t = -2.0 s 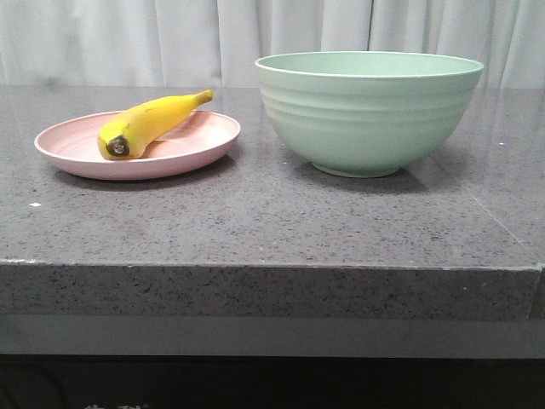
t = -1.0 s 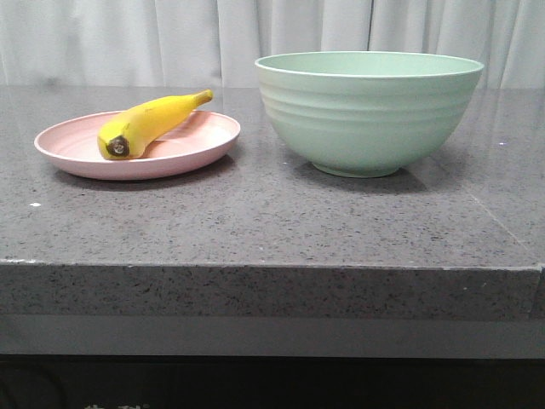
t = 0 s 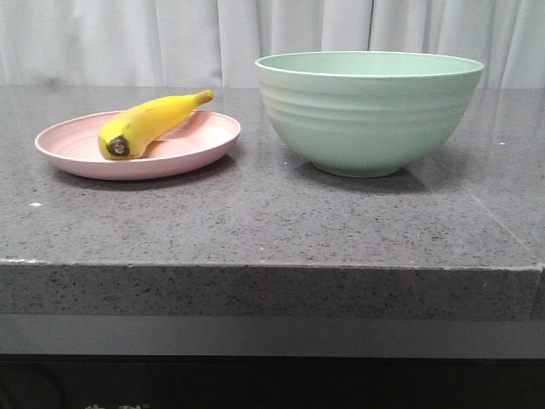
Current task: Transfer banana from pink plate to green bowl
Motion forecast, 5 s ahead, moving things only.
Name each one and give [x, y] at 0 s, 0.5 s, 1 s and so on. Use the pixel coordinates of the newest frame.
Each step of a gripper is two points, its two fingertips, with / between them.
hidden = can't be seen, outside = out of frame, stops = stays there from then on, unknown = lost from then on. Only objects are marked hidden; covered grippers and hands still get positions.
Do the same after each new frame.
yellow banana: [151, 122] [151, 122] [151, 122] [151, 122] [151, 122] [151, 122] [151, 122] [132, 95] [78, 15] hidden hidden
left black gripper: outside outside outside outside [50, 47]/[79, 56] [74, 102]/[131, 110] [91, 151]/[164, 153] [93, 106]/[142, 118] [75, 16]/[120, 27] outside outside

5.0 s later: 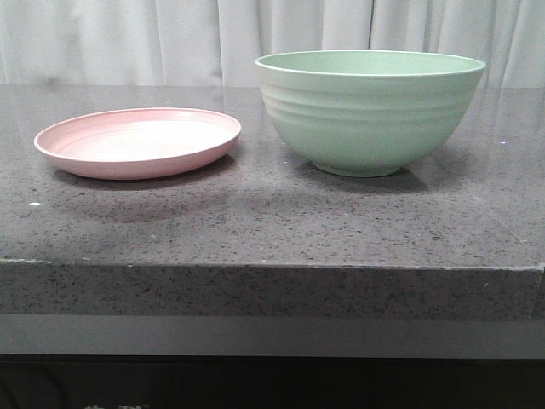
yellow banana: hidden hidden hidden hidden hidden hidden hidden hidden [254, 3] [325, 12] [352, 37]

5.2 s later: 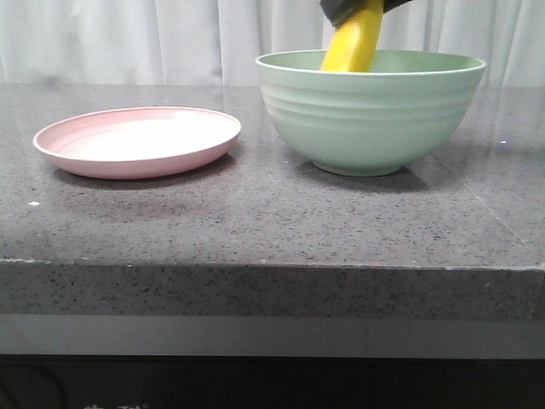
yellow banana: [352, 50] [351, 70] stops

